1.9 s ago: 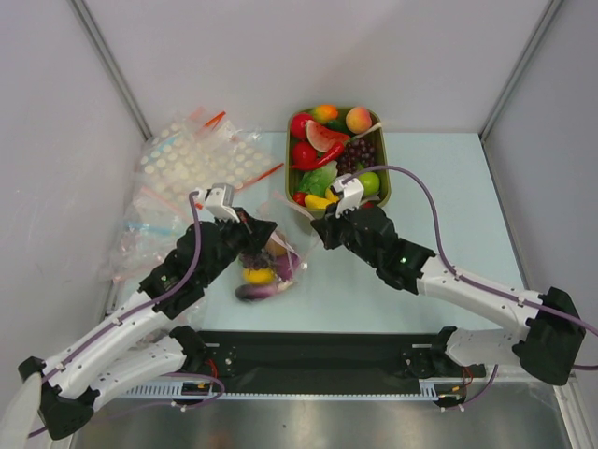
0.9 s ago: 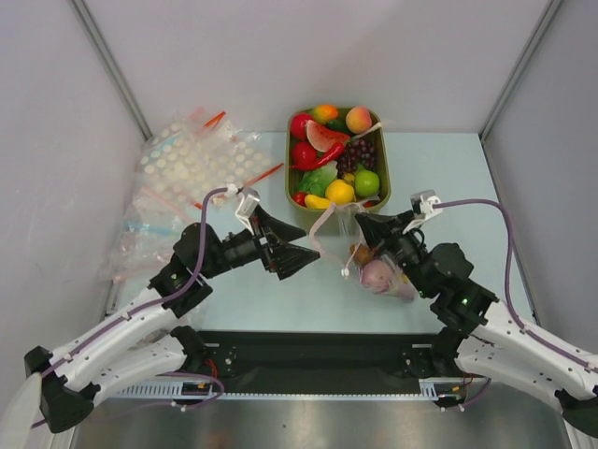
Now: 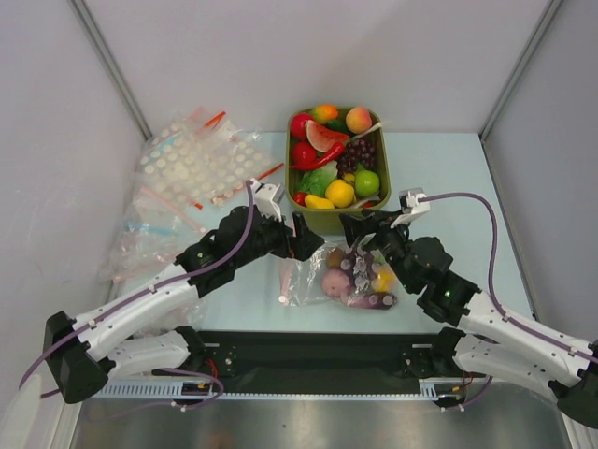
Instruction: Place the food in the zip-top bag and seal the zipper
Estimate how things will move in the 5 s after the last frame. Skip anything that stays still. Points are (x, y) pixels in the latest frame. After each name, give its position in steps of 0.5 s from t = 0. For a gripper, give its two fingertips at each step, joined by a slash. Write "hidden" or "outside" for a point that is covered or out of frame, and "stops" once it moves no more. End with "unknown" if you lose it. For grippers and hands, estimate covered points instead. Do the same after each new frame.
clear zip-top bag with toy food: (338, 275) (334, 276) (331, 278) (331, 278) (331, 275) (331, 275) (323, 272) (325, 269) (335, 269) (345, 269) (349, 269)
robot's left gripper: (295, 232)/(322, 239) (284, 228)/(310, 232) (260, 236)/(287, 234) (257, 249)/(282, 248) (234, 247)/(262, 245) (231, 247)/(260, 243) (232, 247)/(260, 244) (238, 240)/(264, 245) (260, 208)/(281, 231) (315, 217)/(323, 252) (321, 237)/(324, 262)
robot's right gripper: (341, 213)/(362, 209) (329, 219)/(349, 212) (334, 216)/(353, 209) (311, 240)/(323, 227) (286, 324)/(288, 297) (289, 324)/(287, 304) (282, 307)/(282, 307) (303, 269)/(303, 269) (320, 259)/(320, 259) (323, 258)/(323, 258) (325, 258)/(325, 258)

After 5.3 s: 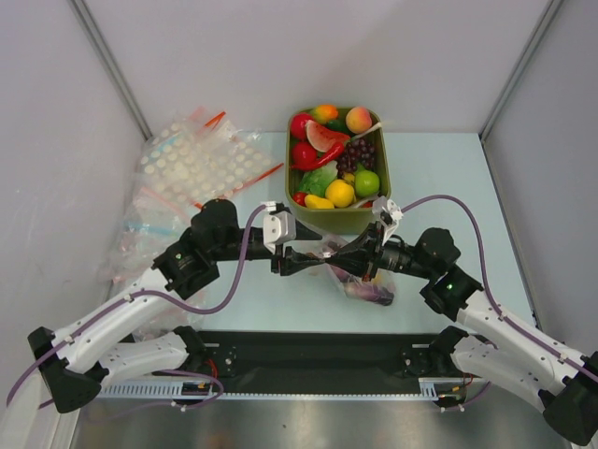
clear zip-top bag with toy food: (350, 269) (351, 269) (353, 269) (360, 270) (371, 271) (381, 262) (374, 256) (350, 234) (341, 214) stops
robot's left gripper: (323, 239)/(325, 260) (327, 248)/(328, 256) (329, 252)/(329, 253) (330, 253)/(330, 254) (328, 250)/(328, 251) (326, 247)/(326, 249) (312, 224)/(312, 225) (288, 199)/(289, 200) (257, 176)/(283, 194) (255, 204)/(277, 198) (254, 212)/(273, 211)
robot's right gripper: (325, 258)/(325, 258) (324, 258)/(324, 258) (325, 258)/(325, 258) (354, 252)/(354, 252) (399, 233)/(399, 233) (428, 225)/(428, 225) (417, 219)/(417, 219) (392, 203)/(392, 203) (392, 192)/(421, 199) (414, 189)/(438, 208) (400, 196)/(428, 211)

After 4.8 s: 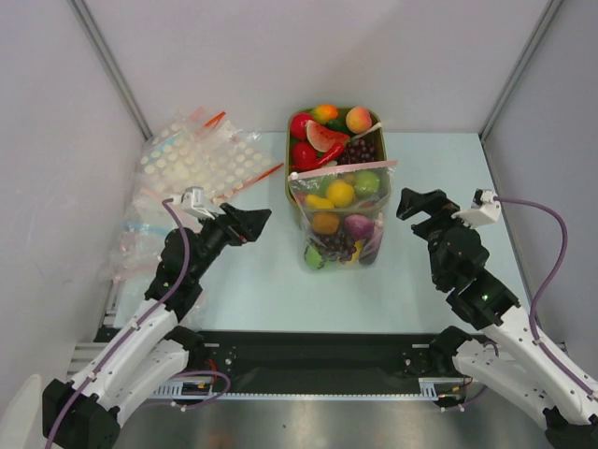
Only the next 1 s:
robot's left gripper: (248, 213)/(269, 210) (259, 210)/(278, 212) (262, 211)/(279, 216)
robot's right gripper: (406, 189)/(432, 206) (395, 201)/(422, 213) (391, 201)/(419, 212)

